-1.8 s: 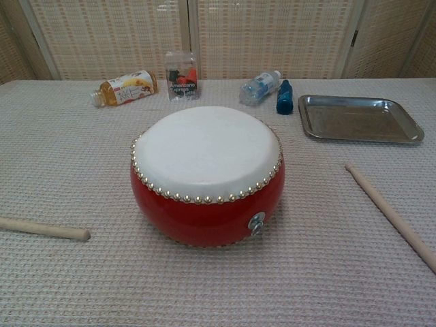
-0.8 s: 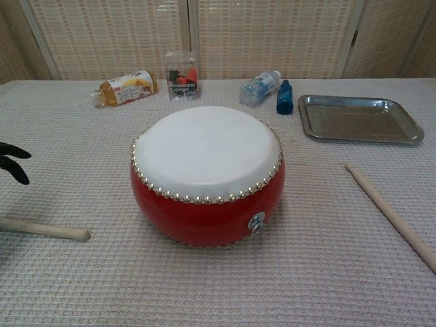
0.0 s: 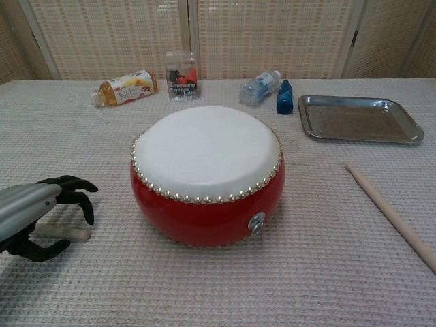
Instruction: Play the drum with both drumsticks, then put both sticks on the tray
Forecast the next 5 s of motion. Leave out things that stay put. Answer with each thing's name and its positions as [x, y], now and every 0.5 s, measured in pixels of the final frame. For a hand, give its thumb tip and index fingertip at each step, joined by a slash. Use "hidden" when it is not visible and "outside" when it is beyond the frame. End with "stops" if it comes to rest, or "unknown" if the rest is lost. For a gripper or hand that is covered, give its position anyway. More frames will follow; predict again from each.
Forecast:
wooden drumstick: [42, 229] [42, 230] [42, 230] [61, 208] [44, 185] [26, 161] [33, 174] [58, 184] [65, 193] [64, 202] [64, 206]
left robot hand: [68, 243]/[91, 223] [67, 246]/[83, 231] [67, 241]/[79, 229] [67, 236]/[76, 224] [45, 195]/[40, 177] [0, 144]/[10, 130] [0, 152]/[21, 134] [0, 164]/[11, 143] [0, 164]/[15, 144] outside [25, 201]/[52, 175]

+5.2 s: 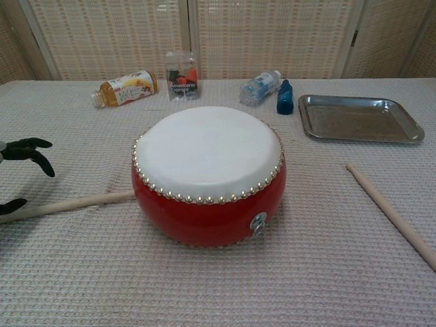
wooden drumstick: [64, 206] [64, 206] [64, 206] [50, 234] [40, 229] [40, 229] [40, 230] [37, 227] [31, 216] [13, 188] [29, 193]
left robot hand: [25, 201]/[52, 175] [31, 222]/[58, 195] [29, 219]/[45, 204] [0, 224]/[12, 215] [0, 219]/[16, 196] [16, 231]/[42, 211] [35, 240]/[55, 224] [39, 235]/[53, 224] [37, 227]/[49, 216] [14, 188]/[17, 163] [2, 166]/[26, 147]

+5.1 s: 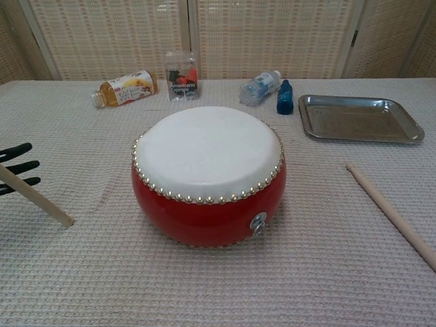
wooden drumstick: [34, 196] [34, 205] [35, 187] [37, 173] [35, 185] [35, 184] [35, 188] [32, 196] [38, 187] [39, 179] [33, 180]
left robot hand: [0, 163]/[30, 146] [0, 142]/[25, 145] [52, 143]/[38, 137] [55, 141]/[68, 151] [47, 145]/[51, 152] [58, 159]/[57, 161] [70, 177]/[66, 172] [81, 199]/[70, 186] [85, 214]/[48, 198] [83, 213]/[31, 201] [77, 213]/[22, 207]

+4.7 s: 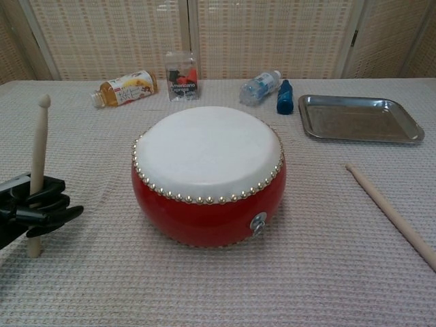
wooden drumstick: [37, 177] [30, 183] [17, 115] [10, 77] [14, 85] [18, 97] [21, 107] [22, 111] [22, 114] [22, 116] [22, 119]
wooden drumstick: [394, 217] [394, 217] [394, 217] [394, 217] [394, 217] [394, 217] [396, 209] [399, 198] [399, 198] [392, 200] [376, 208]
left robot hand: [82, 209]/[29, 200] [74, 216]/[18, 211] [35, 173]/[7, 159] [12, 148]/[0, 128] outside outside outside outside outside outside outside
right robot hand: outside outside outside outside [427, 226]/[396, 152] [412, 243]/[380, 165] [420, 231]/[394, 163] [426, 201]/[404, 155] [405, 176]/[378, 150] [384, 177]/[358, 156] [358, 199]/[326, 176]

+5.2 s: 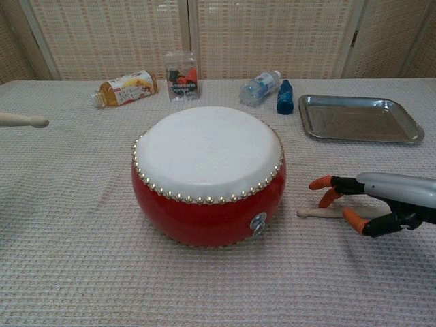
wooden drumstick: [369, 213] [369, 213] [369, 213] [369, 213] [369, 214] [368, 196] [386, 158] [415, 157] [397, 155] [389, 151] [401, 152]
right robot hand: [346, 212]/[311, 187] [345, 212]/[330, 174] [343, 222]/[327, 175] [345, 223]/[322, 176] [344, 224]/[322, 182] [346, 200]/[326, 159] [381, 142]/[356, 127] [428, 120]/[414, 114] [407, 127]/[392, 123] [416, 117]/[381, 103] [417, 131]/[388, 118]

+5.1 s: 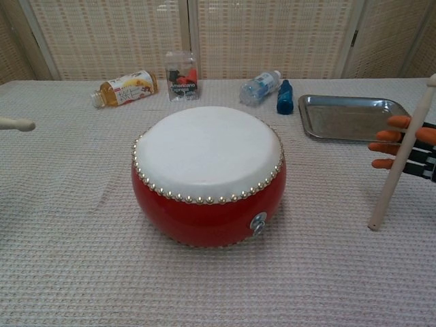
wooden drumstick: [16, 124] [15, 126] [16, 129] [16, 130] [16, 129] [20, 124] [37, 109] [63, 118] [63, 119] [80, 117] [83, 127]
wooden drumstick: [404, 153] [396, 151] [397, 151] [407, 162] [384, 162] [382, 139] [377, 89] [340, 54] [320, 101] [334, 127] [311, 82]
left robot hand: outside outside outside outside outside outside outside [54, 127]/[24, 123] [54, 131]/[24, 127] [74, 131]/[45, 127] [76, 140]/[48, 134]
right robot hand: [418, 134]/[390, 121] [393, 165]/[373, 153] [385, 181]/[375, 171] [362, 193]/[374, 181] [352, 186]/[394, 191] [358, 169]/[404, 167] [370, 121]/[417, 110] [347, 86]/[386, 67] [334, 122]/[362, 106] [347, 139]/[372, 125] [322, 98]/[353, 81]

